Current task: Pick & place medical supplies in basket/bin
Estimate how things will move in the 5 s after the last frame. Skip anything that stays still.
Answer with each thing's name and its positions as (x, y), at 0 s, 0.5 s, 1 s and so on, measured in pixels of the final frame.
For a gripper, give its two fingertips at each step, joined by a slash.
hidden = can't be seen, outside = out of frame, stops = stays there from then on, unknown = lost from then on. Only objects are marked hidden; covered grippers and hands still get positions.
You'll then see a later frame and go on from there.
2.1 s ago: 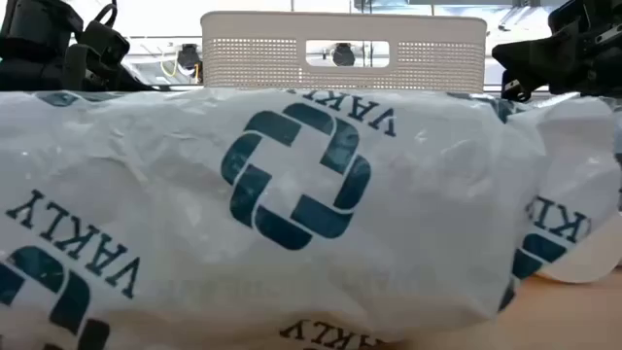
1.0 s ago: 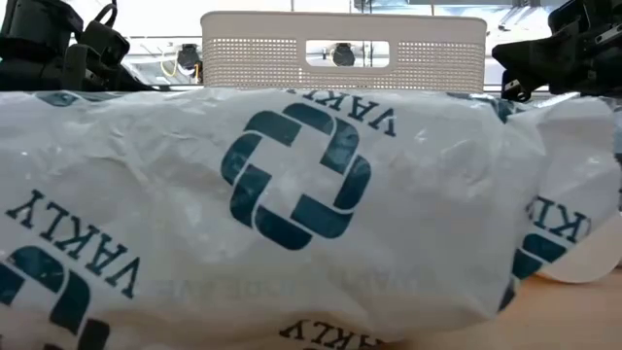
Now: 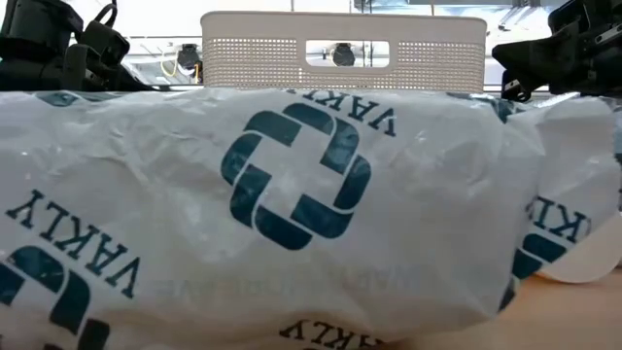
robot's left gripper: (184, 103)/(182, 102) (184, 103)/(182, 102) (184, 103)/(182, 102) (185, 98)/(183, 96) (185, 95)/(183, 92) (183, 86)/(181, 83) (183, 58)/(181, 55) (183, 59)/(181, 57) (184, 65)/(181, 62) (184, 81)/(182, 78) (185, 86)/(183, 83)
robot's right gripper: (491, 88)/(491, 88) (491, 88)/(491, 88) (491, 88)/(491, 88) (491, 87)/(491, 87) (494, 79)/(494, 79) (506, 16)/(505, 16) outside (564, 7)/(558, 10) outside/(620, 109) outside outside

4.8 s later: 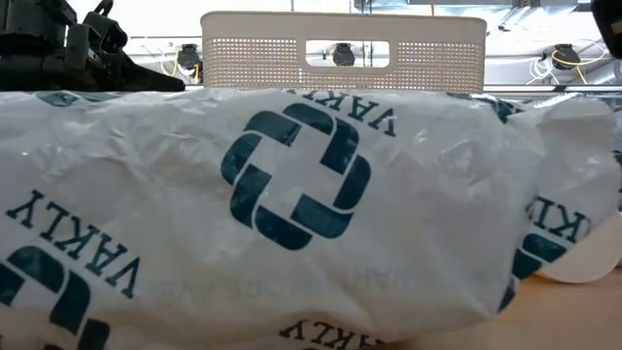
robot's left gripper: (186, 86)/(184, 84) (185, 86)/(183, 83) (185, 86)/(183, 83) (185, 86)/(183, 83) (186, 84)/(184, 80) (187, 81)/(185, 78) (188, 86)/(186, 83) (187, 99)/(186, 97) stops
robot's right gripper: outside outside outside outside outside outside (334, 89)/(333, 86) (323, 159)/(314, 152) (328, 208)/(317, 203) (346, 224)/(330, 215) (340, 185)/(322, 171)

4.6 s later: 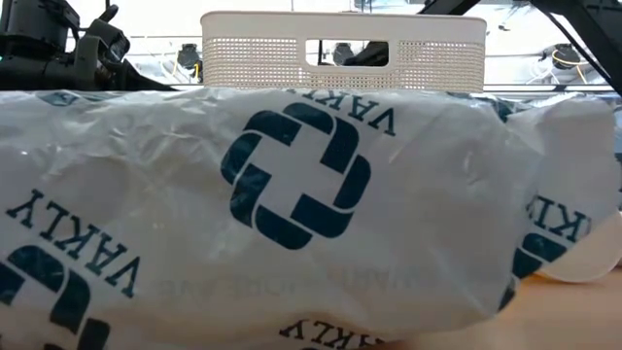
robot's left gripper: (187, 98)/(185, 96) (187, 96)/(186, 93) (187, 94)/(186, 91) (187, 94)/(186, 91) (187, 94)/(186, 91) outside outside outside outside outside (38, 80)/outside
robot's right gripper: (345, 220)/(327, 210) (340, 167)/(325, 153) (369, 18)/(369, 19) (422, 38)/(422, 38) (434, 77)/(434, 77) (441, 86)/(441, 86) (441, 88)/(441, 88) (441, 91)/(441, 91) (444, 95)/(444, 95) (445, 89)/(445, 89) (445, 87)/(445, 87)

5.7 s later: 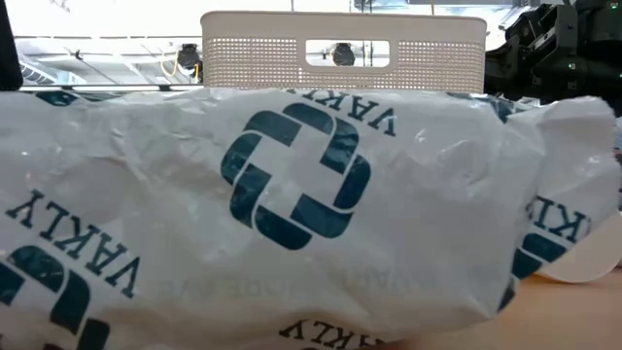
white VAKLY plastic package: (292, 218) (307, 218) (317, 218) hidden hidden hidden (187, 8) (254, 4) (304, 34) (321, 103) (316, 126)
robot's left gripper: (17, 87)/outside (39, 130)/outside (41, 162)/outside outside outside outside outside outside outside (329, 68)/(329, 68) (343, 80)/(343, 80)
robot's right gripper: (444, 89)/(444, 89) (444, 90)/(444, 90) (444, 91)/(444, 91) (444, 91)/(444, 91) (444, 90)/(444, 90) (444, 91)/(444, 91) (445, 85)/(445, 85) (445, 85)/(445, 85) (445, 85)/(445, 85) (444, 91)/(444, 91) (443, 101)/(443, 101)

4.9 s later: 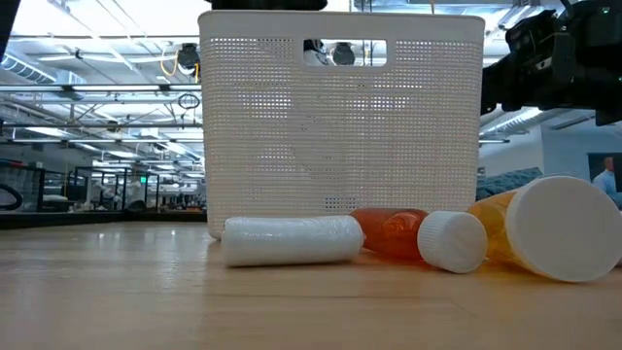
white perforated basket: (341, 125) (341, 125) (341, 125) (341, 125) (341, 125) (341, 125) (341, 125) (338, 125) (333, 125) (328, 125) (319, 124)
robot's left gripper: (336, 80)/(336, 80) (354, 88)/(354, 88) (346, 139)/(346, 139) (327, 152)/(324, 151) (338, 90)/(330, 84) outside (229, 47)/(228, 47) (202, 96)/(202, 96) (202, 100)/(202, 100) stops
robot's right gripper: (443, 100)/(443, 100) (443, 102)/(443, 102) (443, 102)/(443, 102) (443, 102)/(443, 102) (443, 103)/(443, 103) (443, 104)/(443, 104) (443, 104)/(443, 104) (447, 102)/(447, 102) (447, 101)/(447, 101) (448, 97)/(448, 97) (443, 24)/(443, 24)

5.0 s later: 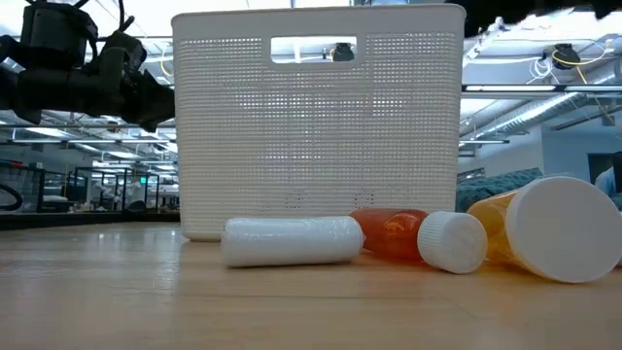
white perforated basket: (318, 123) (319, 123) (341, 122) stops
robot's left gripper: (202, 105)/(202, 104) (212, 111)/(212, 110) (217, 132)/(216, 132) (213, 114)/(212, 114) stops
robot's right gripper: (444, 19)/(444, 19) (461, 1)/(461, 1) outside outside outside outside/(597, 108) outside/(620, 239) outside outside outside outside

